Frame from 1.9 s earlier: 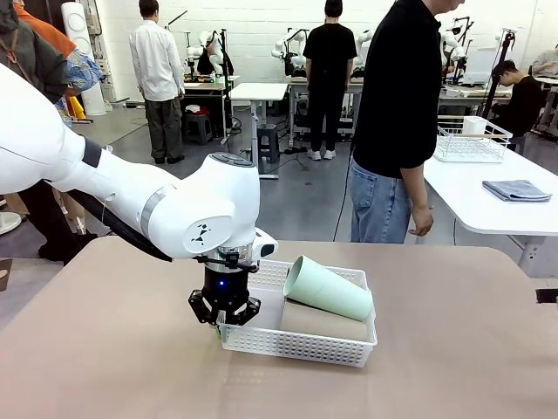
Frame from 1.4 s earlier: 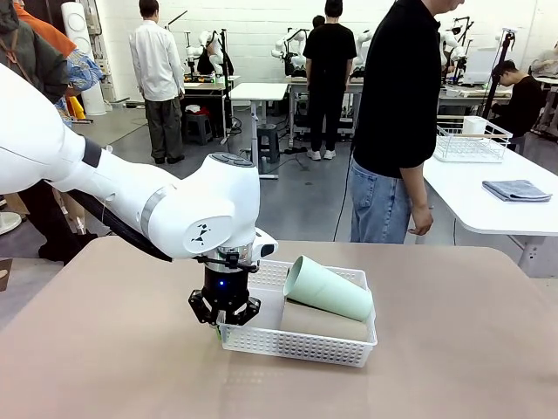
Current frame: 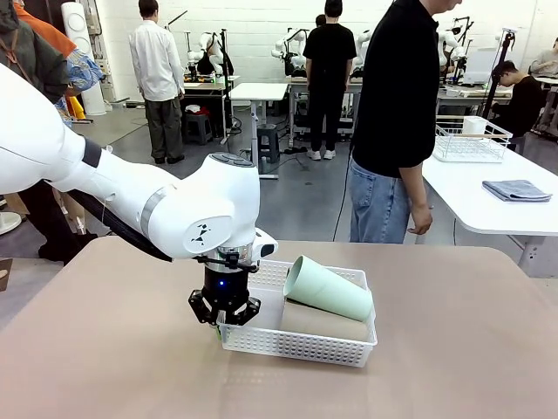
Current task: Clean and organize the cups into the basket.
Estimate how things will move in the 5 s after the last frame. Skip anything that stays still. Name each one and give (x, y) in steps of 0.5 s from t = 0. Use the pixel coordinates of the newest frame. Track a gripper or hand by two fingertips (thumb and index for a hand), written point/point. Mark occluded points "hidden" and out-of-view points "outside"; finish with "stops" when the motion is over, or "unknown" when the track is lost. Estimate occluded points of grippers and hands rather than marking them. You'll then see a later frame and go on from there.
white plastic basket: (297, 314) (296, 314) (228, 304) (167, 291) (168, 291) (158, 291) (135, 288) (124, 288) stops
mint green cup: (326, 289) (325, 289) (261, 281) (200, 269) (201, 268) (190, 269) (165, 266) (150, 264) stops
beige cup: (323, 324) (322, 324) (254, 315) (190, 302) (193, 301) (180, 302) (153, 299) (138, 298) stops
robot's left gripper: (225, 338)/(222, 338) (224, 338)/(221, 337) (151, 326)/(148, 326) (89, 313)/(86, 313) (96, 315)/(94, 315) (91, 313)/(89, 312) (53, 304)/(51, 303) (61, 311)/(46, 309) (66, 312)/(35, 309) (68, 308)/(31, 304) (70, 306)/(28, 302)

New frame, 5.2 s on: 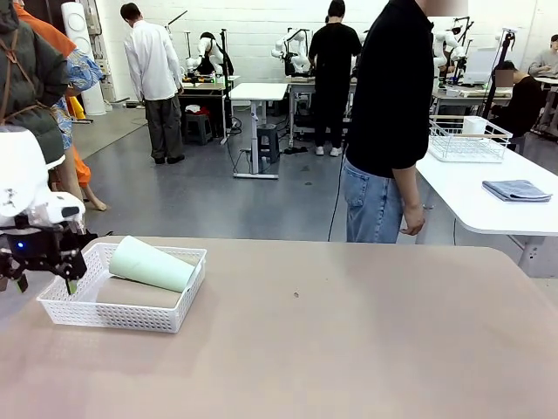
human hand: (400, 230)/(409, 235) (403, 230)/(412, 235) (406, 230)/(414, 235) (406, 230)/(415, 235) (409, 231)/(418, 235) (412, 232)/(421, 236) (414, 231)/(423, 236) (414, 232)/(423, 236) (412, 232)/(421, 236) (410, 232)/(418, 236) (407, 232)/(416, 237)
robot's left gripper: (70, 294)/(26, 292) (47, 259)/outside (37, 259)/outside (37, 259)/outside outside outside outside outside stops

